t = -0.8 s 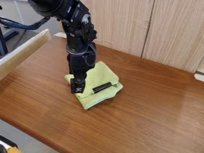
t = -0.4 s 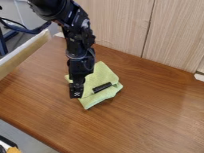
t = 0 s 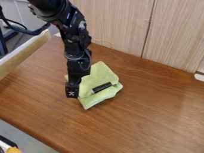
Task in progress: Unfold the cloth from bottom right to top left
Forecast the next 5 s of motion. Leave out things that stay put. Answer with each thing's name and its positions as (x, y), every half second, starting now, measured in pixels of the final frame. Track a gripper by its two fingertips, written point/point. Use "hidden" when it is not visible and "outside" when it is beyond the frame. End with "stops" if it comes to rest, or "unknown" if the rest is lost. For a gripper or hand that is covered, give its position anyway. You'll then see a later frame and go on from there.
light green cloth with black strips: (94, 84) (94, 84) (93, 85) (93, 85) (93, 85) (93, 85) (91, 79) (83, 70) (76, 69) stops
black robot gripper: (72, 97)/(74, 85) (70, 97)/(76, 89) (68, 100)/(77, 96) (69, 101)/(76, 97) (69, 102)/(76, 98) (71, 85)/(78, 82) (69, 60)/(74, 58) (54, 47)/(59, 45) (42, 53)/(47, 51) (39, 58)/(45, 60) (37, 48)/(47, 56)

